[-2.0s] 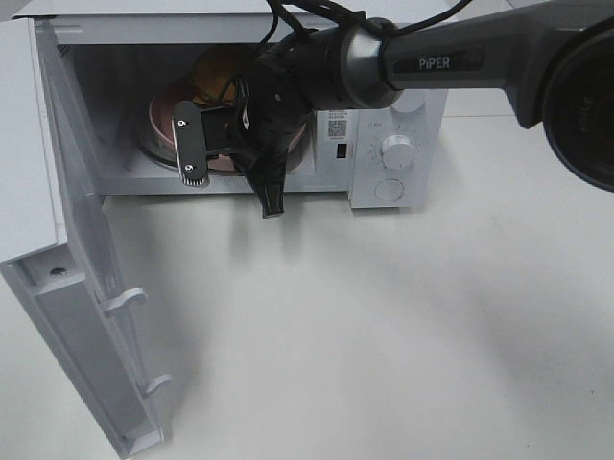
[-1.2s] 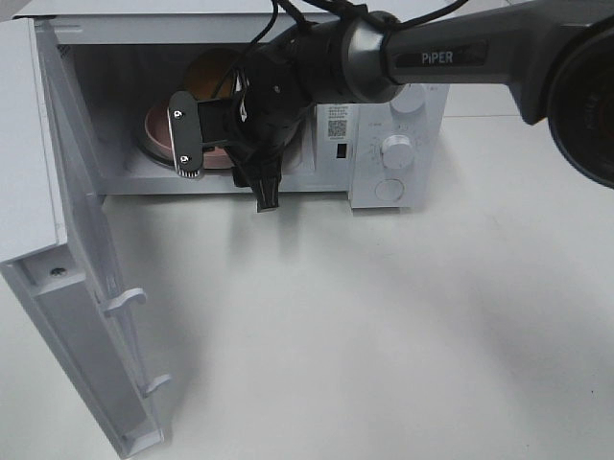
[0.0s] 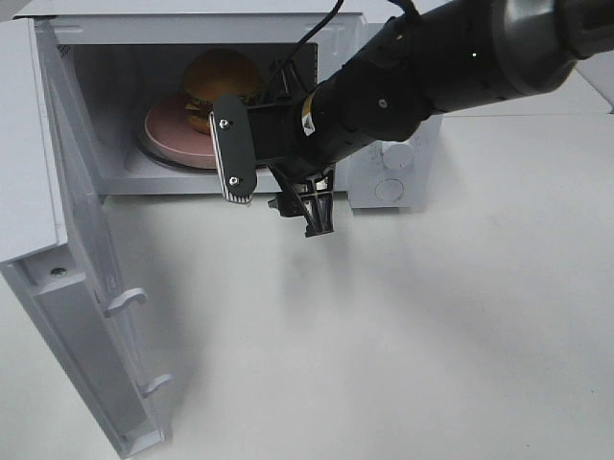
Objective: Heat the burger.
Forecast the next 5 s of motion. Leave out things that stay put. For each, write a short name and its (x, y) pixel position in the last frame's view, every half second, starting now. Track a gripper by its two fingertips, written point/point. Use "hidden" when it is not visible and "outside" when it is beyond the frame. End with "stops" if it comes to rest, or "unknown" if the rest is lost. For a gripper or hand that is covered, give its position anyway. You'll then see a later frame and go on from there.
right gripper: (270, 203)/(290, 65) (296, 218)/(328, 65) (318, 237)/(395, 82) (383, 261)/(490, 108) (499, 276)/(579, 110) (569, 273)/(612, 96) outside outside outside outside outside

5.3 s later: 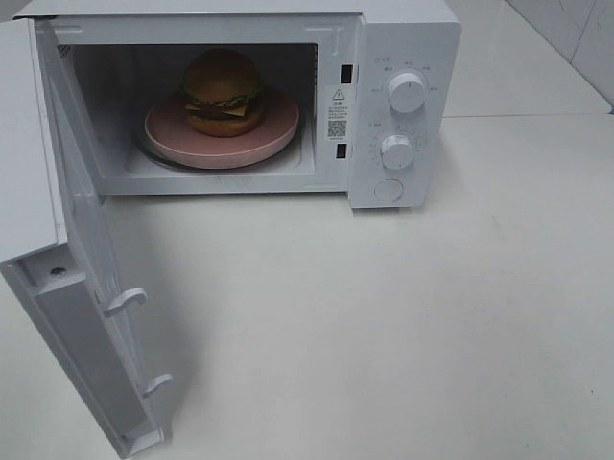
white microwave door: (65, 222) (65, 222) (65, 222) (65, 222) (70, 220) (96, 210) (121, 200) (176, 161) (193, 129) (195, 121) (195, 118)
left gripper: outside outside outside outside outside outside (67, 150)/(72, 160) (146, 129)/(152, 139) (215, 101)/(222, 108) (286, 76)/(295, 81) (331, 79)/(340, 83)

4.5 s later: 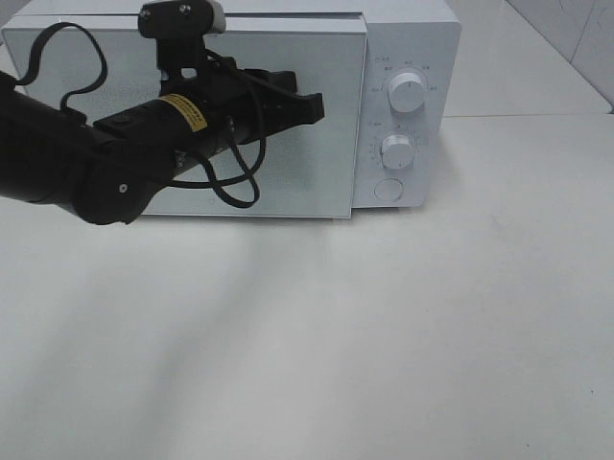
left gripper: (286, 76)/(295, 81) (331, 79)/(340, 83) (324, 86)/(333, 91) (300, 146)/(309, 152) (239, 230)/(250, 239) outside outside outside outside outside outside

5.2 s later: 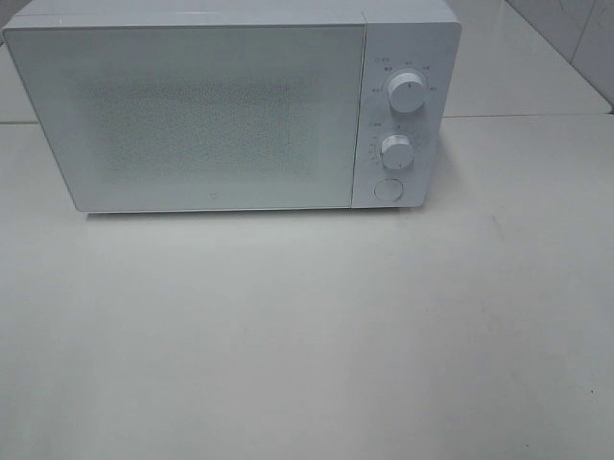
right gripper: outside outside outside (577, 98)/(609, 91) (520, 109)/(581, 100) (455, 137)/(537, 131) (427, 160)/(519, 158) (397, 158)/(489, 158) (378, 146)/(462, 147) (365, 143)/(445, 143) (361, 146)/(433, 146)

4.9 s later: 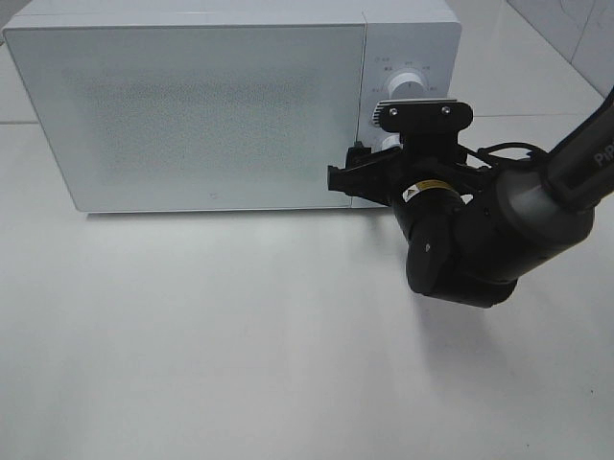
right gripper: (358, 146)/(436, 146) (371, 147)/(424, 147) (379, 147)/(414, 148) (381, 143)/(413, 155) (388, 138)/(408, 162) (394, 136)/(399, 167) (397, 135)/(392, 168) (398, 134)/(390, 168) (398, 134)/(390, 168) (389, 131)/(382, 175) (379, 126)/(374, 186)

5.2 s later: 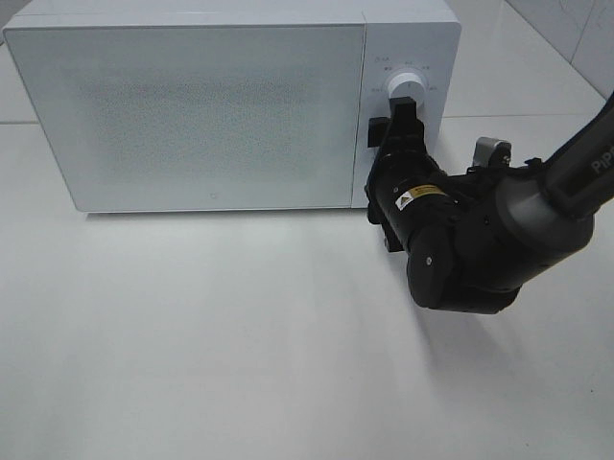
right gripper: (375, 124)/(371, 192) (367, 136)/(376, 200) (365, 157)/(391, 161) outside outside outside outside outside outside outside outside

